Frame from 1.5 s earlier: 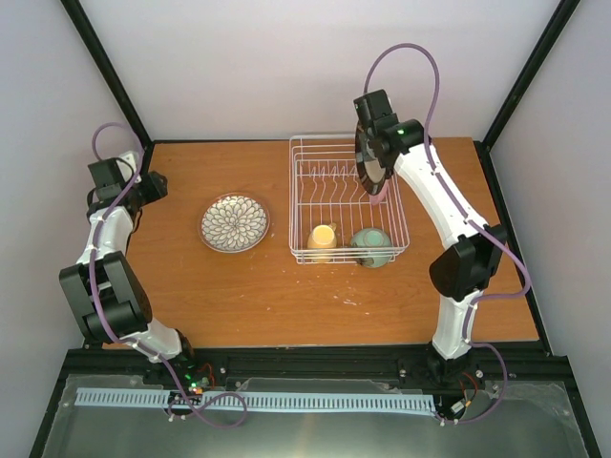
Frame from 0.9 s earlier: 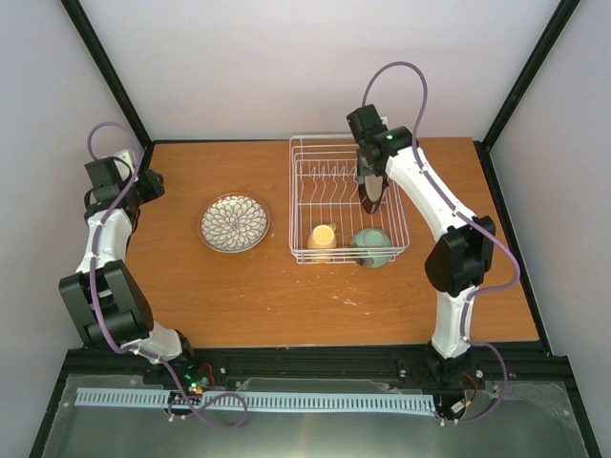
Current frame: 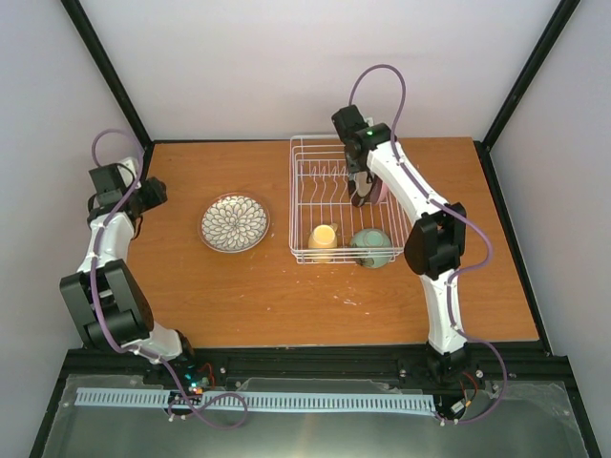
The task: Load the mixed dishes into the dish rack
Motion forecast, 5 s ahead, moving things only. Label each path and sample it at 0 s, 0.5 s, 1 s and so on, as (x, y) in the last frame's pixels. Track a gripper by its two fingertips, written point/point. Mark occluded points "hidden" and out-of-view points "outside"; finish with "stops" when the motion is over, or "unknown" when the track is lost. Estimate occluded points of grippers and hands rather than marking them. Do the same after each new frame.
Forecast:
petal-patterned plate: (234, 222) (234, 222) (234, 222) (234, 222) (238, 220) (229, 199) (225, 172) (224, 167) (225, 174) (229, 175) (251, 163)
robot's left gripper: (147, 193)/(165, 185) (179, 208)/(191, 201) (193, 225)/(203, 218) (204, 232)/(213, 225) (210, 227)/(211, 226) (201, 206)/(201, 205) (196, 179)/(196, 179) (195, 175)/(195, 175) (194, 183)/(195, 183) (191, 184)/(199, 180) (179, 175)/(198, 166)
robot's right gripper: (364, 162)/(383, 158) (376, 118)/(402, 116) (378, 115)/(404, 112) (375, 112)/(401, 110) (373, 115)/(398, 112) (342, 122)/(363, 118) (281, 155)/(291, 150) (261, 174)/(268, 171) (253, 178)/(255, 178) (255, 180)/(256, 180) (275, 164)/(276, 164)

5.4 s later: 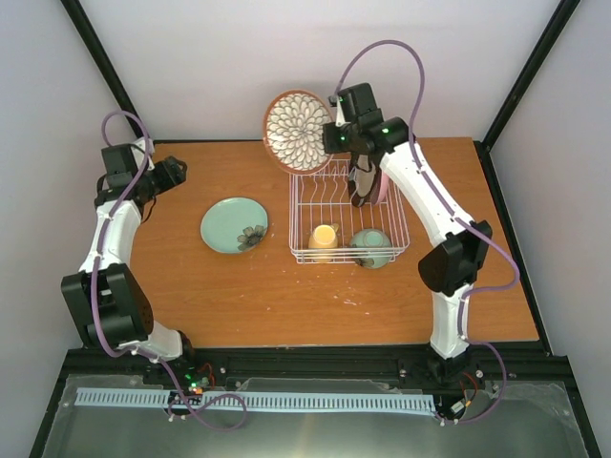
petal-patterned plate: (299, 132) (340, 144) (351, 160) (350, 163) (348, 166) (345, 164) (346, 166) (347, 166) (343, 163) (338, 165) (334, 172)
robot's left gripper: (164, 176)/(185, 165) (158, 188)/(180, 178) (160, 206)/(182, 196) (157, 206)/(179, 196) (155, 209)/(177, 199) (153, 212)/(176, 203) (150, 212)/(173, 202) (148, 213)/(172, 203) (147, 215)/(172, 205) (148, 217)/(172, 208) (148, 220)/(173, 210)
robot's right gripper: (329, 136)/(331, 136) (376, 139)/(378, 139) (372, 160)/(374, 160) (376, 165)/(378, 165) (370, 171)/(371, 171) (361, 173)/(363, 173) (362, 178)/(364, 178) (364, 178)/(365, 178) (355, 176)/(357, 177) (352, 180)/(353, 180) (335, 201)/(342, 203)

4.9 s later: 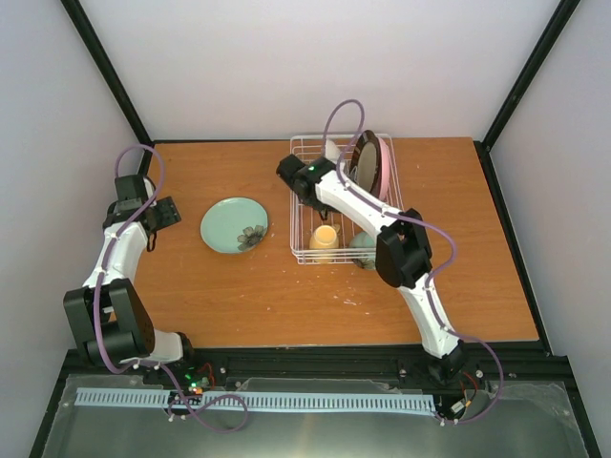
petal-patterned plate: (335, 172) (330, 173) (327, 174) (327, 176) (329, 175) (332, 173) (340, 171) (345, 171) stops
yellow mug: (325, 240) (330, 242) (333, 243) (334, 242) (334, 242) (334, 242) (334, 242) (338, 242) stops
robot's left gripper: (148, 220)/(173, 210) (148, 222)/(172, 213) (142, 223)/(168, 213) (137, 217)/(162, 208) (138, 218)/(164, 209) (138, 219)/(163, 209) (146, 219)/(170, 209) (157, 221)/(180, 209) (169, 225)/(190, 211) (179, 235)/(196, 220) (184, 241)/(200, 226)
robot's right gripper: (336, 201)/(343, 202) (338, 224)/(351, 224) (339, 212)/(357, 213) (340, 174)/(360, 178) (296, 152)/(300, 152) (299, 170)/(304, 170) (316, 167)/(327, 167) (322, 168)/(336, 169) (313, 158)/(328, 159) (309, 151)/(324, 152) (317, 147)/(334, 148)

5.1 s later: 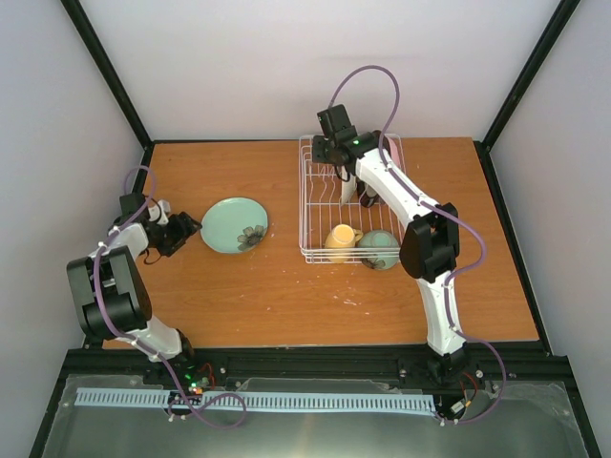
dark-rimmed plate: (374, 169) (376, 168) (383, 165) stops
green plate with flower: (234, 225) (234, 225) (234, 225) (234, 225) (234, 225) (234, 225) (234, 225) (234, 225) (234, 221) (227, 205) (218, 165)
white wire dish rack: (357, 198) (359, 198) (366, 194) stops
yellow mug: (342, 241) (343, 241) (350, 236) stops
green bowl: (378, 249) (379, 248) (387, 245) stops
pink plate: (389, 171) (390, 170) (397, 167) stops
robot's left gripper: (184, 241)/(200, 226) (186, 242)/(202, 227) (187, 243)/(202, 228) (188, 243)/(203, 227) (191, 244)/(205, 228) (192, 244)/(206, 228) (196, 246)/(209, 230) (205, 237)/(210, 230) (209, 231)/(209, 230) (198, 210)/(198, 209) (190, 170)/(191, 170)
robot's right gripper: (318, 149)/(335, 150) (319, 159)/(336, 161) (326, 155)/(342, 157) (318, 149)/(334, 152) (312, 148)/(327, 150) (311, 149)/(326, 151) (305, 150)/(319, 151) (300, 145)/(314, 146) (297, 137)/(311, 138) (289, 144)/(301, 143) (272, 159)/(282, 159)

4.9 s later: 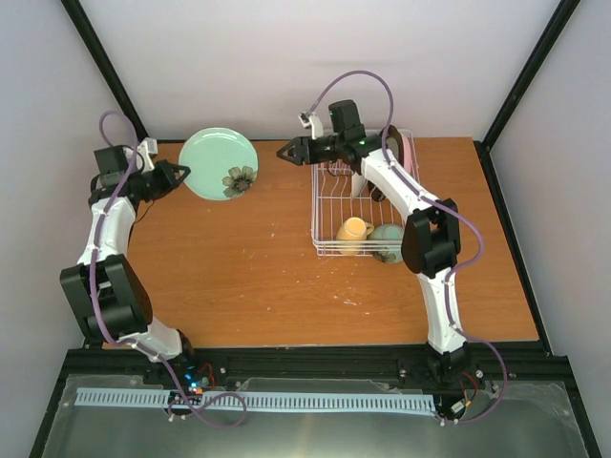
green plate with flower: (218, 164) (222, 169) (227, 174) (229, 173) (244, 172) (284, 157) (323, 142) (328, 155) (331, 169) stops
robot's left gripper: (189, 171)/(189, 171) (194, 177)/(195, 177) (198, 181)/(198, 181) (198, 177)/(200, 176) (189, 177)/(200, 170) (169, 173)/(183, 165) (172, 180)/(185, 173) (172, 193)/(185, 185) (171, 196)/(184, 188) stops
robot's right gripper: (277, 155)/(287, 154) (255, 174)/(264, 173) (248, 181)/(257, 179) (254, 175)/(256, 175) (265, 177)/(267, 176) (305, 150)/(308, 150) (338, 143)/(341, 144) (351, 163)/(354, 164) (345, 172)/(348, 173) (333, 169)/(347, 171) (329, 161)/(347, 164)

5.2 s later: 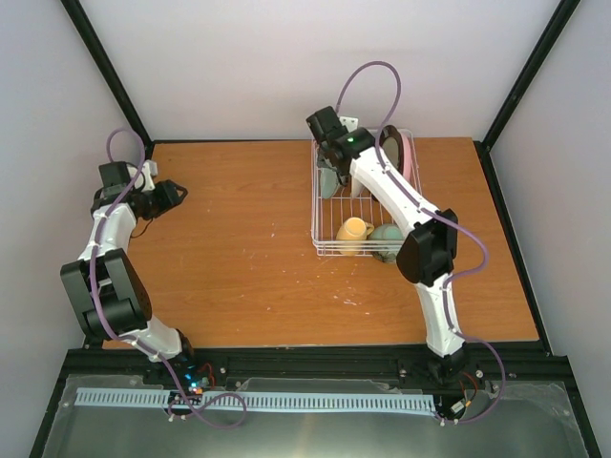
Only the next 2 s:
robot's left gripper: (173, 199)/(186, 192) (178, 185)/(188, 177) (164, 139)/(174, 133) (136, 100)/(152, 95) (125, 97)/(145, 92)
robot's right gripper: (332, 155)/(351, 158) (319, 124)/(341, 126) (343, 112)/(368, 113) (365, 120)/(391, 118) (374, 125)/(401, 123)

